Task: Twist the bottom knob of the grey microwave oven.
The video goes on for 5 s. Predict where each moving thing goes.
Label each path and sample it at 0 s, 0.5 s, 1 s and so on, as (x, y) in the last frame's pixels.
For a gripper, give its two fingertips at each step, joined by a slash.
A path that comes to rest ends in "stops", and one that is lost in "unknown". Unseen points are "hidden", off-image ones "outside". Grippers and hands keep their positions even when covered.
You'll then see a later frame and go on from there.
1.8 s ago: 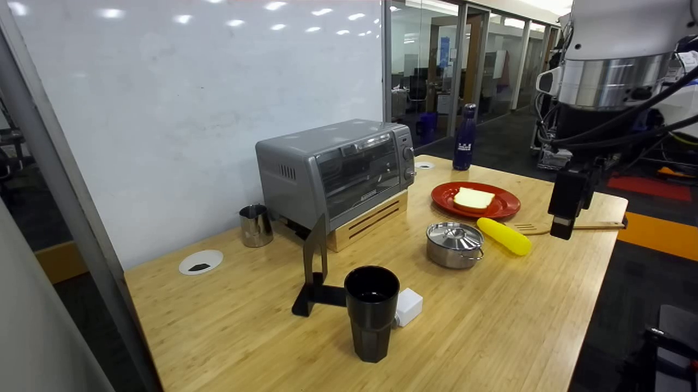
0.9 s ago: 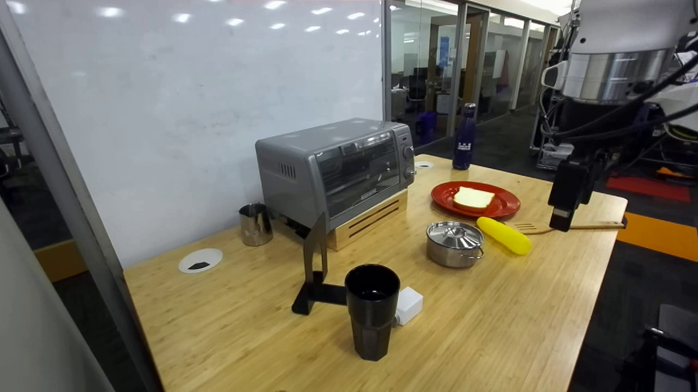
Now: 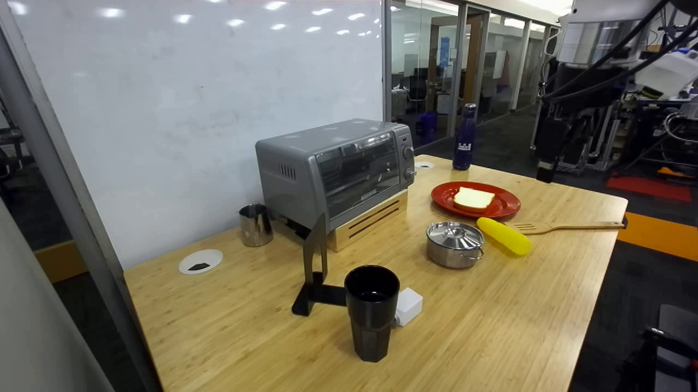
gripper: (566, 162)/(544, 179) (564, 132)/(537, 142) (547, 115)/(523, 109) (522, 125)/(512, 104) (509, 117)/(509, 88) (509, 115)/(509, 85) (505, 101)/(506, 68) (484, 122)/(482, 94) (453, 111)/(453, 84) (441, 128)/(442, 101) (438, 155)/(437, 129)

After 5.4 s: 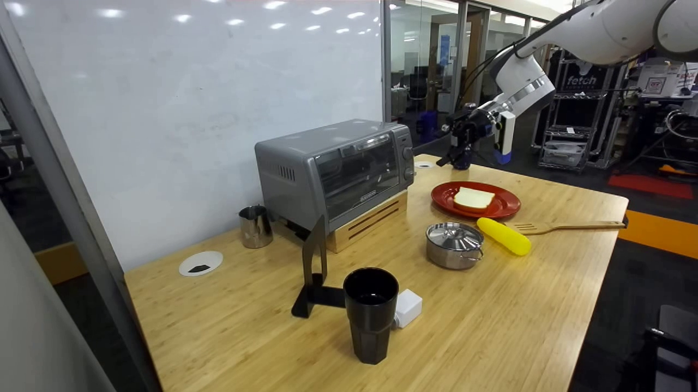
gripper: (439, 165)/(437, 140) (442, 176)/(440, 153) (441, 176)/(438, 153) (441, 176)/(438, 153) (440, 176)/(438, 153) (427, 186)/(424, 164) (417, 187)/(415, 165) (414, 180)/(413, 166) (415, 180)/(414, 175) stops

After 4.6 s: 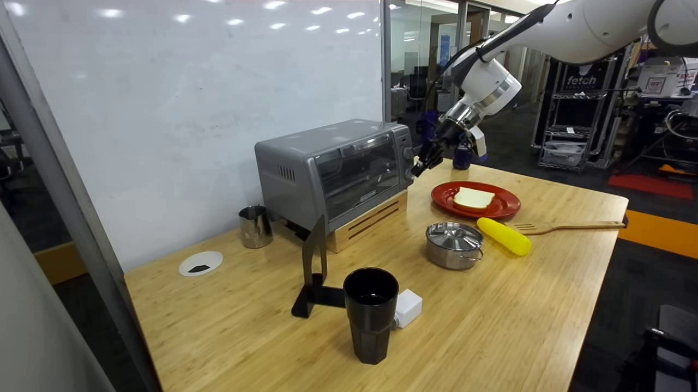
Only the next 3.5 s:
gripper: (416, 176)/(415, 175) (417, 175)/(415, 175) (420, 173)/(417, 176) (428, 169)/(424, 180) (424, 163)/(419, 174) (428, 164)/(416, 168) (452, 178)/(440, 176) (499, 173)/(484, 176)

